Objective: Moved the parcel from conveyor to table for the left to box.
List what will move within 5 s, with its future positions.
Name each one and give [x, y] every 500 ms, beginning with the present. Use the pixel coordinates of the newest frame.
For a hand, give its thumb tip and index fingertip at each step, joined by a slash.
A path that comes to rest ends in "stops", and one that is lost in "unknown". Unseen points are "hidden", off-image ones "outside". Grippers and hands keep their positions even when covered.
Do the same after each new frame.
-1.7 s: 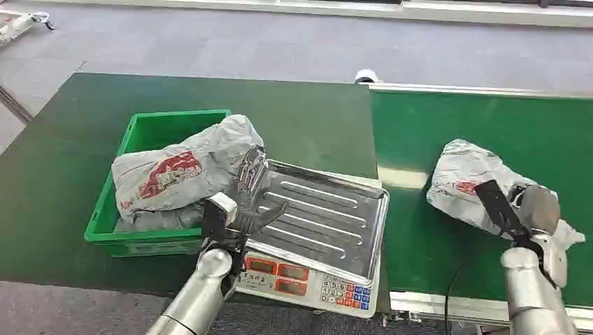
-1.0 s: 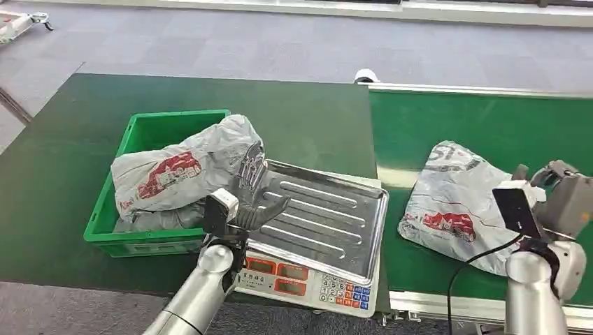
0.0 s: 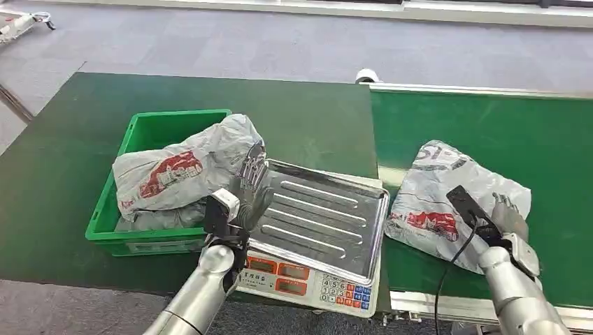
large grey mailer bag with red print: [454, 206] [451, 206] [448, 206] [445, 206] [440, 204] [450, 186] [483, 155] [489, 131] [426, 128] [364, 158] [339, 188]
left robot hand: [271, 190]/[261, 144] [269, 184]/[262, 144] [267, 179]/[263, 144] [266, 176]/[263, 144] [265, 176]/[262, 143] [265, 175]/[263, 142] [266, 174]/[264, 142] [266, 174]/[264, 141] [266, 172]/[262, 143] [270, 169]/[261, 144] [277, 168]/[261, 142]
right robot hand: [482, 215]/[496, 194] [470, 223]/[486, 204] [458, 231]/[477, 214] [453, 229]/[471, 214] [459, 213]/[470, 201] [471, 195]/[482, 182] [497, 176]/[518, 164] [495, 164]/[522, 154] [455, 162]/[484, 153] [406, 174]/[430, 158] [370, 186]/[388, 164]

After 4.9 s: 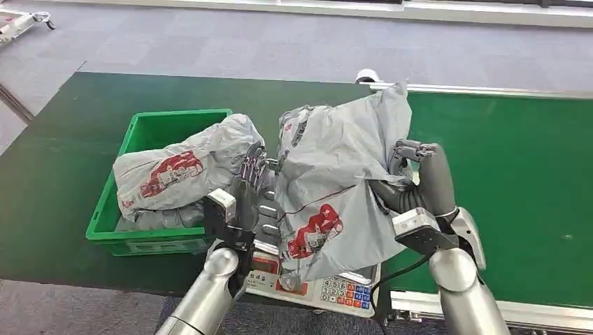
large grey mailer bag with red print: [341, 185] [330, 199] [319, 213] [319, 217] [326, 216] [333, 216] [332, 219] [327, 222] [330, 224] stops
left robot hand: [275, 167]/[260, 143] [284, 174]/[263, 138] [294, 180]/[265, 132] [297, 184]/[265, 130] [297, 185]/[263, 131] [298, 187]/[263, 133] [302, 190]/[267, 134] [306, 192]/[273, 135] [309, 195]/[277, 135] [318, 208]/[295, 148] [336, 237]/[334, 180]
right robot hand: [372, 183]/[392, 161] [361, 199]/[373, 175] [349, 214]/[353, 189] [353, 215]/[359, 179] [368, 205]/[381, 154] [379, 201]/[395, 140] [380, 210]/[393, 152] [378, 222]/[387, 167] [384, 223]/[391, 162] [398, 218]/[409, 155] [422, 205]/[446, 148]

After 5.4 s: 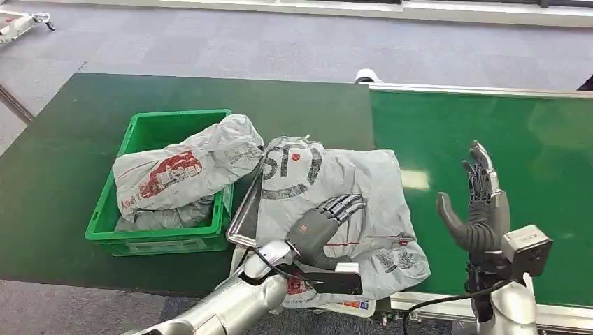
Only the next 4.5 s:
large grey mailer bag with red print: [335, 222] [335, 222] [333, 217] [309, 188] [244, 159] [175, 146] [106, 133] [49, 160] [71, 154] [102, 93]
crumpled grey mailer bag with red print: [187, 167] [187, 167] [187, 167] [185, 167] [171, 160] [152, 148] [133, 135] [131, 141] [180, 169] [183, 169]
left robot hand: [350, 259]/[365, 205] [349, 254]/[365, 207] [337, 228]/[344, 211] [281, 177]/[280, 167] [205, 161]/[195, 145] [146, 163]/[132, 146] [86, 165]/[70, 147] [24, 200]/[8, 180] [34, 178]/[18, 158] [63, 118]/[39, 104]
right robot hand: [442, 195]/[475, 143] [441, 200]/[477, 150] [438, 202]/[474, 154] [441, 197]/[484, 159] [444, 198]/[491, 173] [444, 206]/[488, 181] [445, 214]/[485, 189] [445, 216]/[485, 192] [444, 216]/[484, 192] [444, 220]/[484, 197]

